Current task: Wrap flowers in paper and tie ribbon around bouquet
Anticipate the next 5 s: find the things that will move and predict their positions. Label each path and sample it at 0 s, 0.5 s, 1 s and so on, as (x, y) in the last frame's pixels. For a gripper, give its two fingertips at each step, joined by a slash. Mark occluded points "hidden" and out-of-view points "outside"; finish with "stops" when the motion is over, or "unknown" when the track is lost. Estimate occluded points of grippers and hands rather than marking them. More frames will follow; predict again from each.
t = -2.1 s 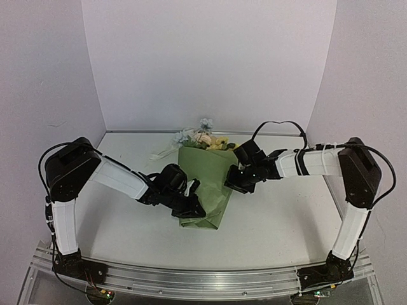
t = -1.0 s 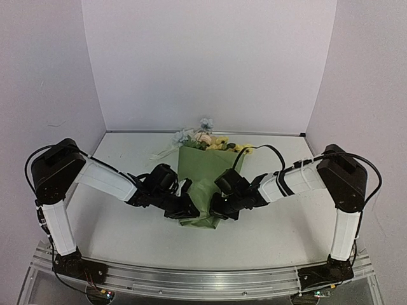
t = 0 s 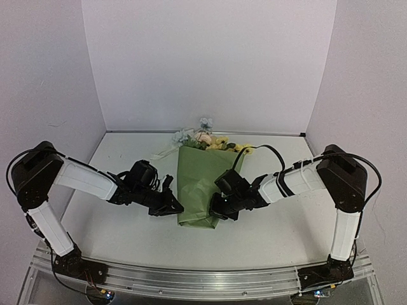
flower bouquet in green paper: (206, 175) (206, 175) (205, 175) (205, 175) (205, 175) (207, 177) (211, 179) (214, 182) stops
left gripper: (184, 208)/(182, 211) (186, 201)/(184, 204) (187, 193)/(186, 196) (186, 181)/(184, 185) (184, 169)/(182, 173) (187, 171)/(185, 174) (193, 182)/(190, 185) (198, 193)/(196, 196) (202, 205)/(199, 208) (204, 206)/(201, 210) (207, 219)/(204, 223)
right gripper: (209, 212)/(211, 215) (209, 212)/(211, 215) (209, 212)/(211, 215) (209, 212)/(211, 215) (209, 212)/(211, 215) (212, 214)/(214, 217) (218, 217)/(220, 220) (225, 220)/(226, 223) (228, 219)/(230, 222) (226, 220)/(227, 223) (224, 221)/(226, 224)

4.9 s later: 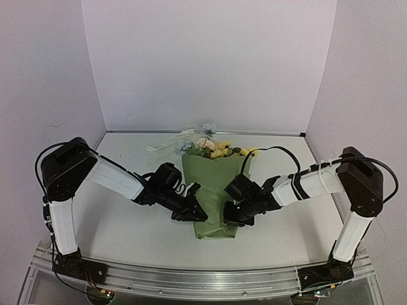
left gripper: (207, 217)/(205, 220) (202, 233)/(200, 236) (199, 229)/(197, 233) (197, 221)/(195, 225) (196, 211)/(194, 215) (193, 197)/(191, 201) (191, 183)/(189, 186) (189, 169)/(187, 173) (186, 157)/(184, 161) (186, 158)/(184, 163) (202, 179)/(199, 183)

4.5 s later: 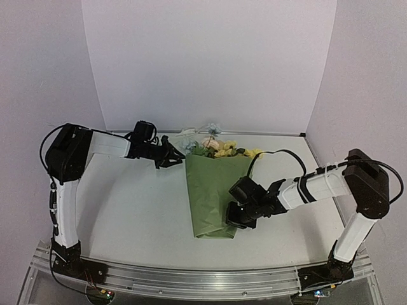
left gripper: (185, 157)/(182, 161) (201, 177)/(198, 181) (217, 198)/(214, 201) (227, 209)/(223, 213) (227, 208)/(223, 212) (228, 210)/(223, 213) (228, 217)/(225, 219) stops
right gripper: (226, 222)/(228, 224) (227, 225)/(229, 227) (228, 228)/(230, 231) (231, 224)/(233, 227) (235, 206)/(238, 210) (236, 200)/(238, 204) (231, 210)/(233, 213) (234, 202)/(236, 206) (239, 189)/(241, 193) (245, 179)/(247, 183) (251, 169)/(253, 172)

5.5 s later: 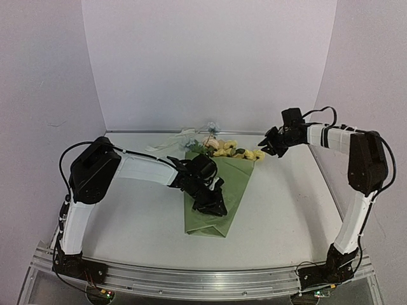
white printed ribbon: (172, 142) (172, 142) (172, 142) (172, 142) (169, 142) (172, 154) (174, 166) (177, 176) (183, 160) (189, 144) (204, 174)
left gripper: (227, 213)/(222, 215) (204, 159)/(197, 164) (155, 140)/(139, 147) (154, 146)/(139, 152) (148, 140)/(145, 142) (160, 133)/(158, 135) (173, 126)/(171, 129) (183, 120)/(182, 123) (174, 121)/(173, 123) (164, 121)/(164, 124) (165, 148)/(161, 152)
right gripper: (258, 145)/(261, 149) (249, 156)/(259, 166) (251, 182)/(263, 192) (247, 182)/(260, 192) (245, 187)/(259, 196) (227, 177)/(236, 184) (209, 166)/(213, 171) (195, 156)/(195, 159) (218, 137)/(219, 138) (242, 117)/(244, 117) (263, 137)/(266, 137)

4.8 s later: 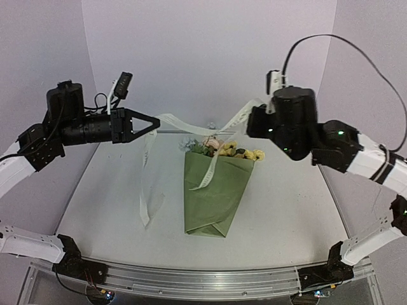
white printed ribbon: (193, 135) (218, 219) (227, 245) (229, 243) (224, 218) (217, 188) (205, 216) (198, 233) (201, 234) stops
left gripper: (160, 121)/(160, 125) (171, 179)/(162, 183) (166, 207)/(157, 210) (154, 221)/(149, 223) (134, 195)/(130, 197) (110, 159)/(107, 162) (93, 190)/(89, 192) (94, 195)/(74, 214) (111, 162)/(82, 184) (161, 178)/(143, 189) (173, 187)/(158, 196)
right gripper: (254, 107)/(257, 105) (273, 171)/(276, 173) (280, 194)/(283, 197) (281, 197)/(283, 200) (300, 165)/(303, 166) (323, 127)/(326, 126) (290, 189)/(292, 191) (272, 221)/(273, 238) (275, 218)/(295, 223) (231, 206)/(250, 215) (222, 203)/(236, 213)

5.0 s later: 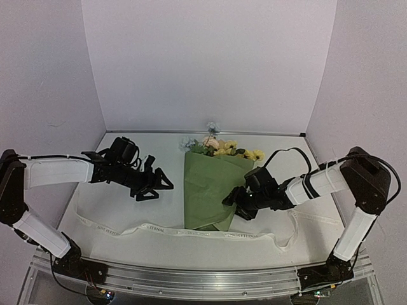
flower bouquet in green paper: (216, 181) (216, 180) (213, 176) (213, 176) (213, 175) (212, 175) (211, 179) (210, 183) (210, 188) (212, 194) (210, 198)
white printed ribbon: (201, 234) (201, 236) (201, 236) (201, 236) (201, 236) (201, 236) (203, 231) (205, 227) (205, 225) (201, 228) (199, 231)
left gripper: (174, 187)/(159, 197) (176, 216)/(167, 221) (181, 232)/(177, 236) (178, 236)/(176, 239) (183, 232)/(179, 236) (182, 233)/(177, 236) (183, 225)/(179, 229) (184, 217)/(181, 222) (183, 212)/(180, 216) (177, 208)/(172, 214) (187, 205)/(180, 210)
right gripper: (222, 203)/(235, 213) (226, 204)/(229, 208) (224, 196)/(226, 199) (224, 194)/(226, 196) (223, 191)/(226, 193) (223, 188)/(226, 191) (221, 193)/(225, 196) (220, 199)/(223, 202) (219, 206)/(222, 209) (218, 218)/(221, 221) (216, 223)/(221, 227)

